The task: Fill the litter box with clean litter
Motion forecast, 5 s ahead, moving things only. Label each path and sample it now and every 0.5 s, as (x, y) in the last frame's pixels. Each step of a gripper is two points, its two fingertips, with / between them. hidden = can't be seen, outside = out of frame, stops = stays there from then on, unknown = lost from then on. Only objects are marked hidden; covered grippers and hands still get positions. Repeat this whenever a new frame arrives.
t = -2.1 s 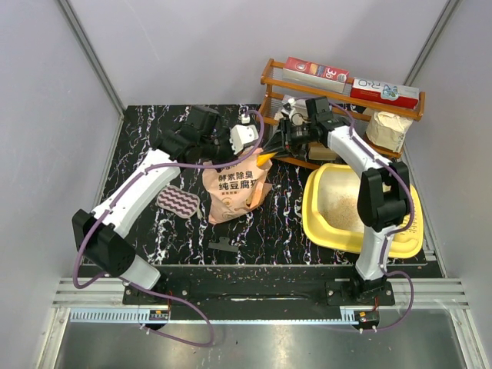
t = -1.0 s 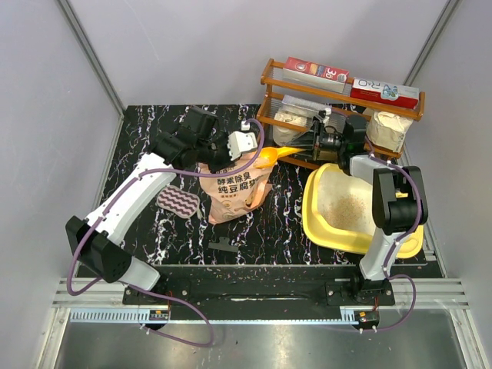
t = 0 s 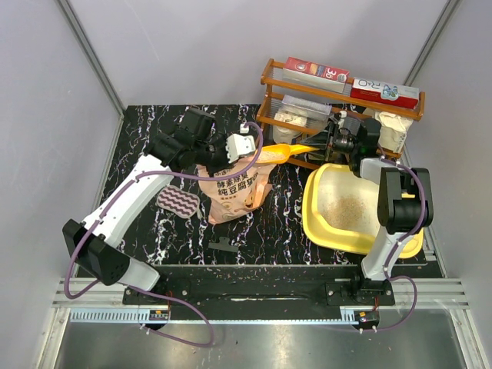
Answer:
pink cat litter bag: (234, 187) (234, 187) (236, 186) (242, 187) stops
yellow-orange plastic scoop: (283, 153) (293, 150) (327, 153) (373, 164) (374, 176) (371, 189) (366, 192) (359, 186) (371, 184) (330, 169) (285, 164)
robot's left gripper: (233, 166)/(233, 166) (231, 166)/(231, 166) (236, 168)/(236, 168) (247, 170)/(247, 170) (250, 174)/(250, 174) (251, 174)/(251, 174) (252, 175)/(252, 175) (252, 175)/(252, 175) (253, 176)/(253, 176) (252, 174)/(252, 174) (246, 174)/(246, 174)
robot's right gripper: (300, 144)/(299, 148) (310, 141)/(309, 145) (352, 146)/(350, 150) (405, 166)/(402, 170) (403, 172)/(402, 176) (394, 187)/(395, 191) (386, 189)/(388, 193) (373, 179)/(376, 182) (390, 177)/(396, 180) (348, 160)/(353, 159) (282, 147)/(285, 144)

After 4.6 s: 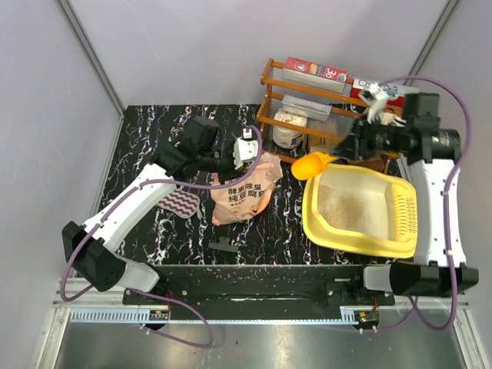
yellow-orange plastic scoop: (314, 164) (274, 164) (267, 172) (262, 172) (273, 161) (277, 157) (277, 160) (283, 162) (295, 161) (320, 160) (348, 163)
robot's left gripper: (250, 174)/(250, 174) (245, 174)/(245, 174) (243, 174)/(243, 174) (241, 172)/(241, 172) (239, 171)/(239, 171) (239, 171)/(239, 171) (240, 172)/(240, 172) (240, 172)/(240, 172) (240, 172)/(240, 172) (243, 173)/(243, 173) (247, 174)/(247, 174)
robot's right gripper: (331, 152)/(335, 150) (274, 153)/(278, 150) (267, 166)/(272, 164) (262, 167)/(266, 167) (279, 153)/(281, 156) (288, 145)/(288, 149) (288, 149)/(289, 152) (297, 151)/(297, 155) (316, 150)/(315, 154) (343, 153)/(342, 158) (380, 164)/(378, 168)

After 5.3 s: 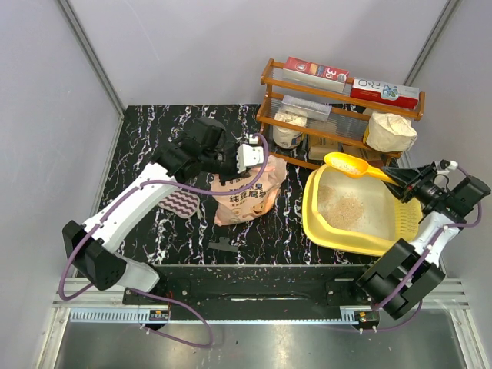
pink cat litter bag: (248, 190) (249, 190) (249, 190) (249, 191) (249, 191) (247, 191) (238, 191) (214, 191) stops
yellow-orange plastic scoop: (356, 168) (355, 188) (366, 194) (385, 190) (378, 184) (349, 170) (319, 165) (286, 176) (283, 191) (289, 202) (291, 204)
robot's left gripper: (251, 175)/(251, 175) (252, 175)/(252, 175) (253, 175)/(253, 175) (255, 175)/(255, 175) (256, 177)/(256, 177) (255, 177)/(255, 177) (231, 168)/(231, 168) (210, 170)/(210, 170) (209, 172)/(209, 172) (212, 172)/(212, 172) (211, 157)/(216, 167)
robot's right gripper: (382, 169)/(380, 173) (378, 186)/(378, 191) (386, 189)/(388, 194) (405, 183)/(409, 188) (420, 191)/(426, 194) (389, 165)/(395, 165) (316, 147)/(320, 144) (284, 177)/(285, 171) (296, 212)/(295, 188) (286, 204)/(291, 180) (240, 156)/(252, 146)

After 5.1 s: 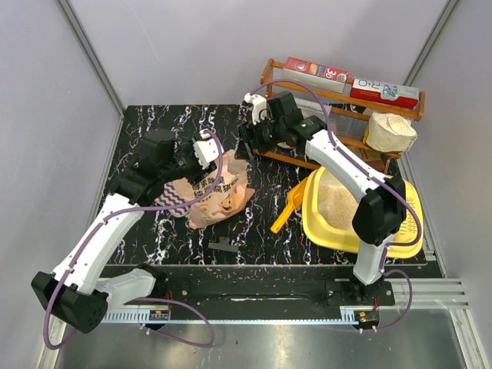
pink cat litter bag: (215, 191) (216, 191) (224, 188) (229, 187) stops
robot's left gripper: (209, 155)/(215, 167) (213, 162)/(213, 163) (225, 165)/(225, 165) (229, 164)/(229, 164) (229, 165)/(229, 165) (230, 164)/(230, 164) (231, 166)/(231, 166) (231, 130)/(238, 145) (221, 113)/(221, 113) (246, 149)/(246, 149) (254, 165)/(254, 165)
robot's right gripper: (236, 157)/(249, 148) (243, 161)/(246, 159) (254, 164)/(254, 164) (279, 162)/(290, 153) (268, 182)/(274, 168) (251, 188)/(254, 172) (256, 188)/(257, 179) (254, 179)/(254, 179) (254, 178)/(254, 178) (254, 176)/(254, 176) (255, 174)/(255, 174)

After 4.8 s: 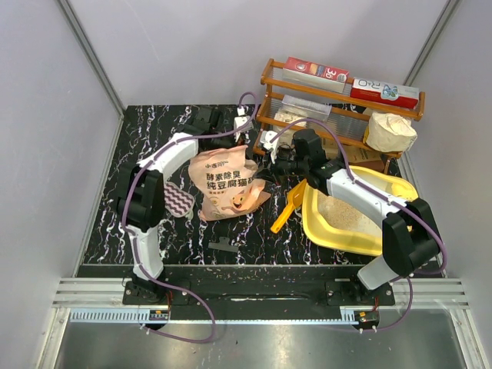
robot's left gripper: (254, 164)/(254, 164) (257, 163)/(257, 163) (257, 164)/(257, 164) (255, 164)/(255, 164) (249, 162)/(249, 162) (239, 155)/(239, 155) (235, 151)/(235, 151) (223, 148)/(223, 148) (181, 176)/(188, 182) (201, 168)/(210, 175) (211, 170)/(213, 171)
robot's right gripper: (254, 175)/(254, 175) (256, 169)/(257, 168) (258, 170)/(263, 159) (255, 172)/(259, 162) (248, 173)/(250, 164) (243, 170)/(244, 163) (243, 173)/(244, 167) (244, 171)/(244, 171) stops

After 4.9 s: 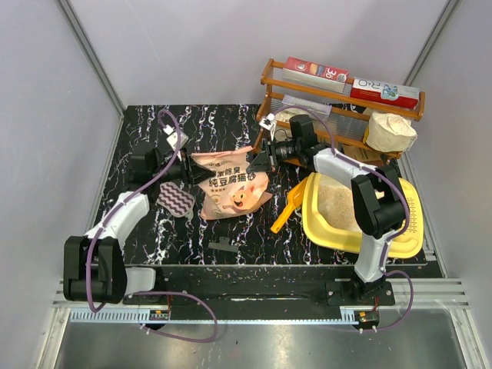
pink cat litter bag: (231, 184) (232, 181) (234, 179) (235, 180) (236, 187) (237, 191) (238, 189) (238, 189) (238, 190) (239, 194) (240, 195)
robot's left gripper: (212, 170)/(215, 172) (211, 170)/(215, 174) (216, 170)/(216, 170) (217, 170)/(217, 170) (215, 182)/(215, 182) (213, 184)/(213, 180) (186, 175)/(194, 182) (228, 171)/(230, 186) (240, 171)/(239, 183) (242, 181)/(240, 187) (241, 185)/(241, 185)
robot's right gripper: (248, 170)/(248, 170) (250, 172)/(250, 172) (252, 172)/(252, 172) (254, 174)/(254, 174) (253, 176)/(253, 176) (258, 178)/(258, 178) (257, 175)/(257, 175) (257, 175)/(257, 175) (257, 175)/(257, 175) (258, 177)/(258, 177) (259, 174)/(260, 178)

